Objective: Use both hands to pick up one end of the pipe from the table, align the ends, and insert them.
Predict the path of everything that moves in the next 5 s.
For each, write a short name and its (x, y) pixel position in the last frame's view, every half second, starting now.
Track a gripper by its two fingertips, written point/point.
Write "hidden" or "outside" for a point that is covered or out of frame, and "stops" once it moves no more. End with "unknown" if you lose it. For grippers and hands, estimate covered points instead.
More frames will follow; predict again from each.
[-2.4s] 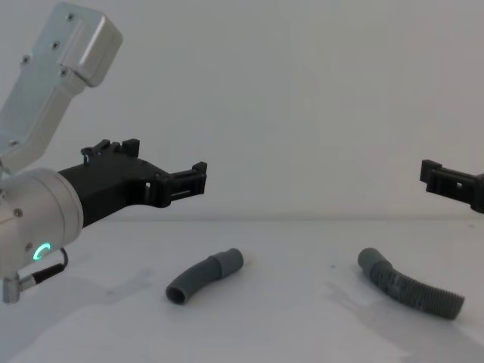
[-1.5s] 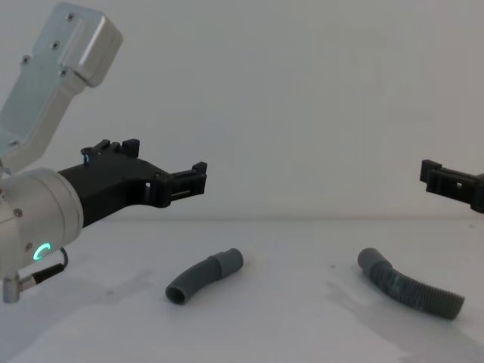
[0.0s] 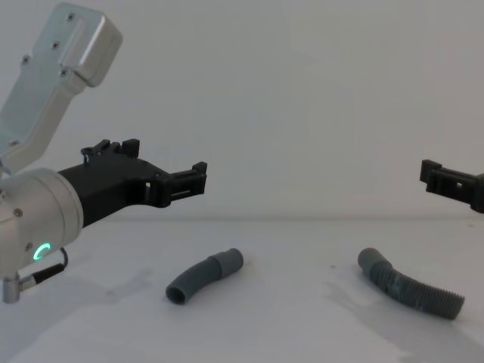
robot's left gripper: (139, 145)/(202, 171) (139, 146)/(202, 171) (150, 152)/(210, 176) (149, 162)/(208, 177) (152, 178)/(209, 194) (167, 204)/(219, 227) (170, 223)/(220, 247) (194, 235)/(240, 262) (199, 246)/(244, 274) (188, 250)/(233, 277) (190, 250)/(236, 276)
robot's right gripper: (425, 164)/outside (425, 164)/outside (409, 168)/(476, 154) (389, 186)/(452, 169) (376, 198)/(436, 184) (370, 204)/(429, 192) (363, 213)/(421, 201) (358, 229)/(415, 215) (358, 251)/(413, 232) (358, 265)/(412, 246) (362, 278)/(416, 257)

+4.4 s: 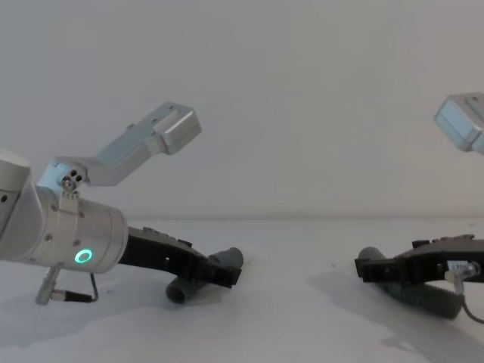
gray hose with translucent connector: (206, 274) (206, 274) (206, 274) (206, 274) (206, 274) (206, 274) (204, 272) (210, 260) (220, 234) (228, 206) (232, 180)
gray corrugated hose with socket: (408, 287) (408, 287) (408, 287) (408, 287) (408, 287) (408, 287) (407, 285) (409, 278) (423, 244) (435, 216) (440, 207)
robot's left gripper: (189, 250)/(235, 277) (189, 250)/(234, 276) (193, 252)/(238, 277) (190, 256)/(235, 281) (188, 257)/(233, 281) (197, 262)/(223, 275) (202, 264)/(216, 272) (208, 255)/(222, 264) (223, 229)/(234, 240) (232, 196)/(238, 212) (236, 162)/(237, 181)
robot's right gripper: (358, 263)/(412, 244) (360, 274)/(414, 254) (365, 283)/(419, 263) (364, 284)/(418, 265) (365, 284)/(415, 266) (378, 280)/(401, 271) (388, 277)/(396, 274) (388, 273)/(396, 271) (403, 239)/(410, 235) (427, 202)/(434, 196) (438, 191)/(442, 182)

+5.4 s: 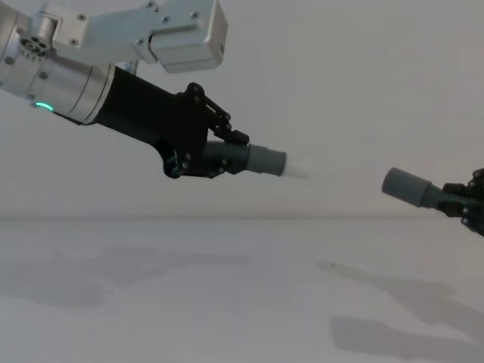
gray hose with translucent connector: (235, 159) (240, 163) (244, 166) stops
gray corrugated hose with socket: (443, 200) (442, 205) (440, 209) (412, 199) (397, 192) (392, 197) (394, 200) (395, 203) (394, 208) (392, 210) (390, 210)
robot's left gripper: (246, 146)/(243, 167) (255, 151)/(250, 173) (257, 154)/(252, 177) stops
robot's right gripper: (440, 202)/(443, 192) (447, 213)/(448, 201) (441, 213)/(442, 202) (409, 201)/(411, 189) (392, 193)/(395, 182) (387, 199)/(389, 188) (389, 201)/(390, 190) (389, 205)/(391, 194) (389, 212)/(390, 201) (389, 214)/(390, 203) (385, 216)/(386, 205)

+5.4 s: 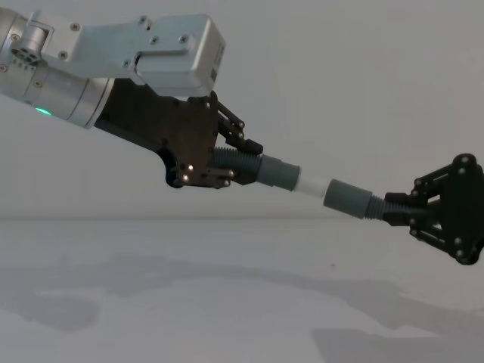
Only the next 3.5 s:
gray corrugated hose with socket: (389, 210) (390, 205) (391, 203) (391, 204) (390, 208) (387, 206) (383, 201) (382, 200)
robot's right gripper: (384, 213)/(385, 202) (386, 206)/(387, 195) (386, 206)/(387, 195) (386, 204)/(388, 193) (386, 214)/(387, 203) (383, 208)/(384, 197) (380, 203)/(381, 192) (378, 203)/(379, 192)

